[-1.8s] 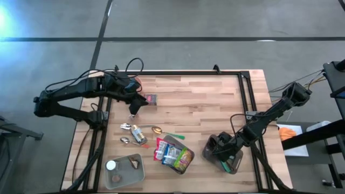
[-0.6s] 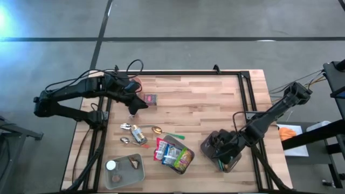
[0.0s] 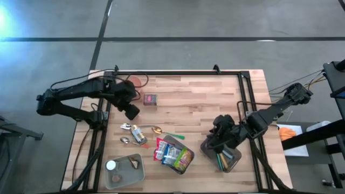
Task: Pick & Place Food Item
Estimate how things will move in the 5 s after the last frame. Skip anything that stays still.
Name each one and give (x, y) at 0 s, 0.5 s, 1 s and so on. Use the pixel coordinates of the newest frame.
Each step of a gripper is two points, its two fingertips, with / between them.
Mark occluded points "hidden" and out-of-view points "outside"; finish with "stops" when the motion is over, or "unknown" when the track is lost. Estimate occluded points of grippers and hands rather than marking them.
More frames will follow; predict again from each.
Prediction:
robot's left gripper: (133, 111)/(136, 114) (129, 109)/(133, 113) (133, 114)/(138, 120) (132, 112)/(138, 118) (132, 113)/(137, 119) (131, 115)/(136, 121) (130, 116)/(135, 123) (134, 117)/(137, 121) (135, 121)/(137, 124) (138, 124)/(140, 126) (139, 124)/(140, 125)
robot's right gripper: (207, 137)/(210, 132) (203, 132)/(206, 128) (202, 133)/(205, 129) (201, 134)/(203, 130) (200, 134)/(202, 130) (200, 134)/(202, 130) (200, 134)/(202, 130) (200, 134)/(202, 130) (200, 134)/(202, 130) (197, 134)/(198, 128) (197, 134)/(198, 128)

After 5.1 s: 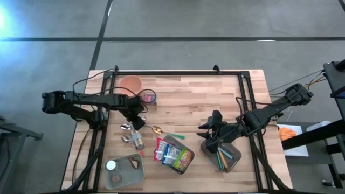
robot's left gripper: (139, 124)/(140, 125) (142, 124)/(142, 124) (145, 122)/(145, 123) (141, 110)/(143, 118) (142, 109)/(144, 118) (143, 111)/(144, 118) (144, 114)/(144, 117) (142, 117)/(142, 126) (150, 109)/(147, 119) (153, 108)/(148, 116) (154, 107)/(149, 115)

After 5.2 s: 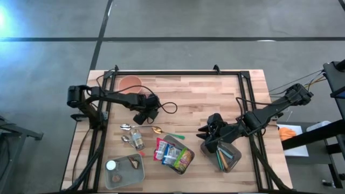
small glass shaker: hidden hidden hidden hidden (160, 100) (162, 95) (168, 96) (181, 97) stops
robot's left gripper: (153, 108)/(148, 116) (152, 110)/(148, 115) (151, 110)/(149, 114) (152, 110)/(151, 115) (161, 106)/(161, 111) (165, 90)/(163, 93) (171, 91)/(170, 95) (185, 93)/(184, 97) stops
robot's right gripper: (196, 135)/(198, 131) (196, 135)/(198, 131) (196, 135)/(197, 131) (196, 135)/(197, 131) (192, 130)/(194, 126) (186, 114)/(191, 104) (183, 104)/(188, 96) (181, 103)/(186, 95) (176, 105)/(181, 96) (176, 102)/(182, 92) (177, 100)/(180, 95)

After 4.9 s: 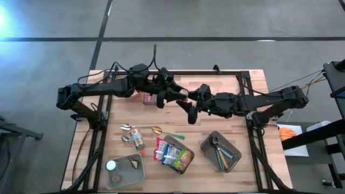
small glass shaker: (183, 96) (183, 96) (183, 113) (182, 112) (182, 112) hidden hidden hidden hidden hidden hidden
robot's left gripper: (187, 92)/(186, 97) (187, 92)/(186, 96) (181, 103)/(177, 109) (172, 101)/(176, 103) (172, 103)/(178, 104) (170, 102)/(176, 103) (169, 102)/(176, 103) (171, 102)/(175, 104) (169, 106)/(174, 108) stops
robot's right gripper: (176, 101)/(181, 94) (176, 102)/(179, 97) (178, 119)/(180, 113) (185, 118)/(187, 112) (184, 114)/(187, 108) (175, 113)/(178, 107) (173, 110)/(176, 103) (171, 109)/(175, 103) stops

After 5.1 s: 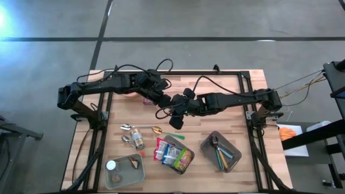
small glass shaker: hidden hidden (158, 109) (134, 122) hidden hidden hidden hidden hidden hidden hidden
robot's left gripper: (171, 106)/(174, 108) (171, 107)/(173, 109) (157, 106)/(159, 109) (133, 121)/(133, 127) (120, 153)/(118, 161) (125, 167)/(122, 175) (123, 176)/(120, 184) (121, 173)/(121, 180) (123, 175)/(122, 182) (128, 172)/(127, 179) (129, 172)/(128, 180)
robot's right gripper: (170, 110)/(173, 104) (169, 112)/(174, 102) (171, 125)/(175, 113) (177, 132)/(180, 120) (177, 132)/(180, 120) (177, 132)/(180, 120) (179, 136)/(182, 123) (182, 138)/(184, 125) stops

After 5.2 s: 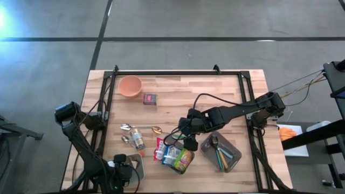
robot's left gripper: (128, 173)/(128, 180) (127, 173)/(126, 180) (129, 172)/(128, 180) (131, 170)/(131, 178) (131, 171)/(130, 180) (132, 172)/(131, 182) (133, 172)/(132, 182) (125, 174)/(126, 182) (129, 142)/(130, 150) (140, 117)/(139, 125) (143, 119)/(141, 127)
robot's right gripper: (182, 139)/(184, 126) (182, 139)/(184, 126) (182, 139)/(184, 126) (183, 140)/(184, 127) (183, 140)/(184, 127) (183, 141)/(184, 128) (183, 141)/(184, 128) (183, 141)/(184, 128) (179, 140)/(180, 128) (169, 134)/(174, 123) (170, 131)/(175, 122)

